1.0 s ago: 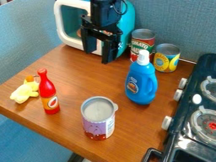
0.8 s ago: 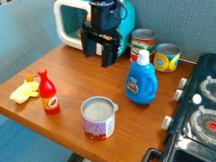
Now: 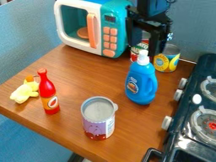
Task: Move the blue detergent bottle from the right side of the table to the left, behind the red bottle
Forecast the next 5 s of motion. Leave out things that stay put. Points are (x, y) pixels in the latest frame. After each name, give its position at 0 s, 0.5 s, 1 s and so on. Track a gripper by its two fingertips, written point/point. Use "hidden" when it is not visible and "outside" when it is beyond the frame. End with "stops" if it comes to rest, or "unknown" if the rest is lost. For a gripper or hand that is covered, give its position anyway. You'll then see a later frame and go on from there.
blue detergent bottle: (141, 79) (141, 79) (141, 79) (143, 80) (138, 75) (109, 62) (72, 51) (56, 46) (47, 52) stops
black robot gripper: (133, 45)/(154, 55) (133, 47)/(152, 58) (133, 56)/(152, 66) (137, 59)/(150, 66) (130, 54)/(141, 60) (99, 42)/(110, 46) (60, 31)/(70, 35) (43, 28)/(52, 31) (33, 35)/(41, 38) (30, 37)/(40, 40) (27, 29)/(40, 33)

